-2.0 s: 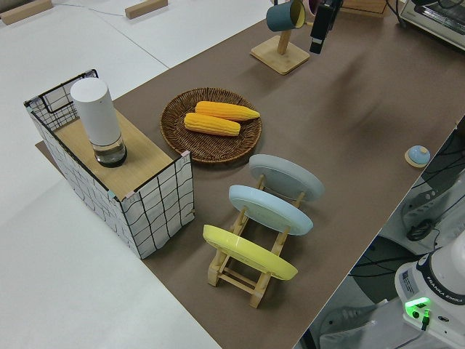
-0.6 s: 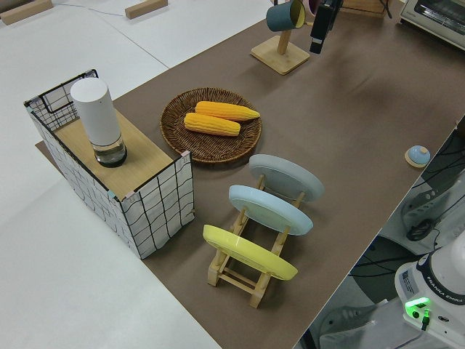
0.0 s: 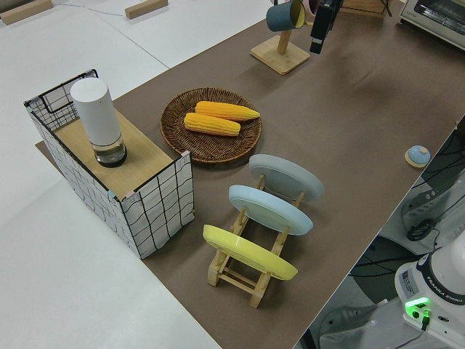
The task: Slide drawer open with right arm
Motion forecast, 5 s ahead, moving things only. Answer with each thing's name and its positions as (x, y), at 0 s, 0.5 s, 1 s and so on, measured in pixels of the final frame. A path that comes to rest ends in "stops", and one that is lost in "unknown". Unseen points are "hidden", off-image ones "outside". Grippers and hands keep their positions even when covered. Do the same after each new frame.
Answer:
wooden drawer: (363, 4) (363, 4) (363, 4) (363, 4) (363, 4) (365, 4) (366, 4) (368, 4) (371, 4) (374, 4) (375, 4)

